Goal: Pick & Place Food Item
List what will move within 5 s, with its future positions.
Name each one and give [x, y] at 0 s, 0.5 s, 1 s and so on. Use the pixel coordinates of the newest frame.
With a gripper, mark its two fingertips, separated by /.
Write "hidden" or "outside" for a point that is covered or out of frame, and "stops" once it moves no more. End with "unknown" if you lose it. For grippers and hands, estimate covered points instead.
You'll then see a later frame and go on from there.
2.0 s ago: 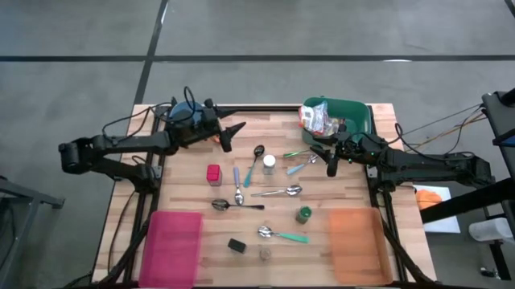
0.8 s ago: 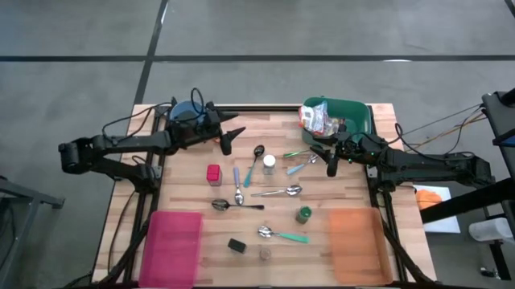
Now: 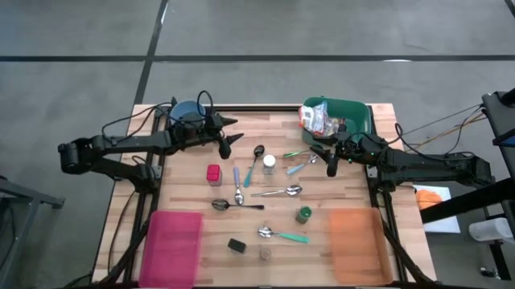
robot's right gripper: [310, 147]/[312, 140] [310, 146]/[312, 139] [310, 137]/[314, 130] [294, 132]/[299, 124] [288, 130]/[299, 117] [289, 131]/[297, 120] [293, 128]/[298, 119] [298, 126]/[303, 117] [313, 124]/[319, 115] [332, 125]/[339, 117] [345, 129]/[354, 123]

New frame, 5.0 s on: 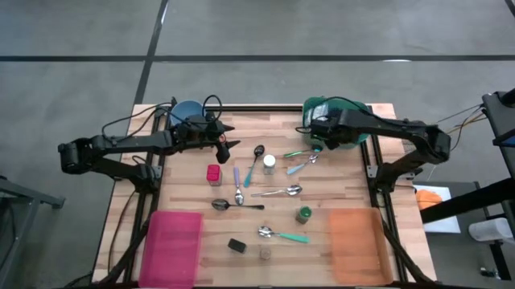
robot's left gripper: [235, 130]/[240, 142] [235, 130]/[240, 142] [235, 129]/[240, 142] [235, 129]/[240, 142] [235, 129]/[240, 142] [235, 129]/[240, 142] [235, 129]/[240, 142] [235, 129]/[240, 142] [234, 130]/[239, 143] [231, 136]/[235, 148] [207, 123]/[218, 131]
robot's right gripper: [345, 129]/[354, 123] [327, 122]/[336, 116] [309, 133]/[314, 125] [315, 146]/[317, 136] [316, 146]/[319, 137] [314, 147]/[316, 138] [306, 156]/[308, 147] stops

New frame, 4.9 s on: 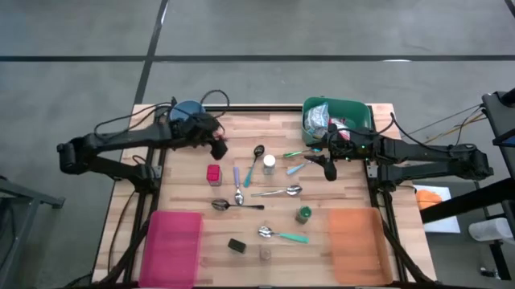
robot's left gripper: [218, 129]/[227, 140] [196, 127]/[210, 129] [197, 133]/[211, 133] [199, 133]/[213, 132] [201, 135]/[214, 131] [205, 135]/[217, 131] [210, 132]/[213, 131] [210, 132]/[210, 132] [204, 131]/[204, 131] [199, 162]/[199, 162] [184, 209]/[184, 209]

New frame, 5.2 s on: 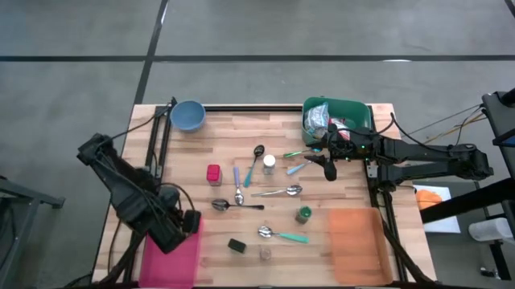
robot's left gripper: [181, 220]/[181, 220] [178, 225]/[178, 225] [179, 222]/[179, 222] [181, 221]/[185, 222] [179, 218]/[192, 219] [177, 210]/[198, 210] [185, 193]/[206, 193] [196, 170]/[216, 169] [204, 167]/[223, 168] [205, 170]/[223, 172] [205, 172]/[224, 174]

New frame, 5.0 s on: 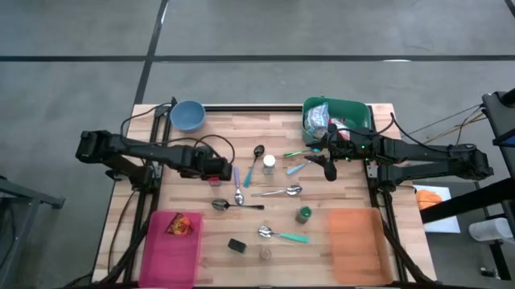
red and orange snack packet: [179, 225] [179, 225] [179, 225] [179, 225] [179, 225] [179, 225] [177, 229] [175, 233] [174, 238] [171, 246] [169, 253]
robot's left gripper: [205, 172]/[224, 174] [206, 174]/[224, 176] [209, 174]/[220, 176] [209, 176]/[220, 177] [207, 172]/[218, 174] [196, 181]/[209, 182] [176, 207]/[190, 206] [155, 227]/[169, 224] [148, 228]/[164, 225] [154, 231]/[168, 228] [153, 228]/[167, 226]

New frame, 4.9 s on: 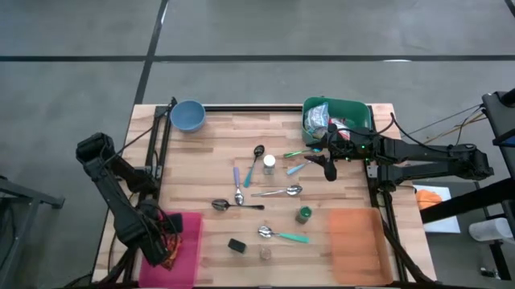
robot's left gripper: [152, 227]/[166, 225] [154, 229]/[168, 227] [152, 230]/[171, 226] [153, 226]/[174, 222] [170, 208]/[190, 207] [193, 180]/[212, 185] [217, 149]/[233, 160] [238, 145]/[250, 160] [264, 141]/[275, 158] [263, 143]/[275, 159] [261, 145]/[273, 160]

